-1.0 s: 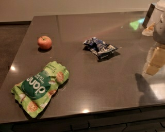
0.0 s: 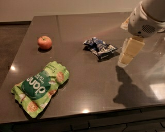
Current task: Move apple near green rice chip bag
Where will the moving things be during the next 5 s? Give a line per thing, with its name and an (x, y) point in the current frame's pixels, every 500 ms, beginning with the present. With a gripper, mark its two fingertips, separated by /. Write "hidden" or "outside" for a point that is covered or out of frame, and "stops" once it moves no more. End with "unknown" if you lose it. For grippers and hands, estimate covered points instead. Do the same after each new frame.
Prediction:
robot gripper: (121, 65)/(122, 27) (99, 58)/(103, 24) (79, 52)/(86, 22) (65, 50)/(72, 22) (53, 49)/(61, 23) (48, 50)/(55, 24) (43, 51)/(49, 25) (39, 51)/(46, 27) (39, 51)/(44, 30) (42, 49)/(46, 34) (45, 48)/(48, 38)

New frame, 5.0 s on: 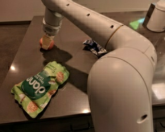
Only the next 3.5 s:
red apple: (47, 43) (51, 45) (56, 47) (60, 49) (62, 54) (62, 57) (62, 59) (63, 60)
robot gripper: (45, 48)/(48, 38) (52, 51)/(52, 39) (58, 53)/(56, 41) (64, 55)/(59, 43) (67, 60)/(61, 47) (68, 64)/(60, 51) (69, 67)/(58, 51) (70, 69)/(57, 49)

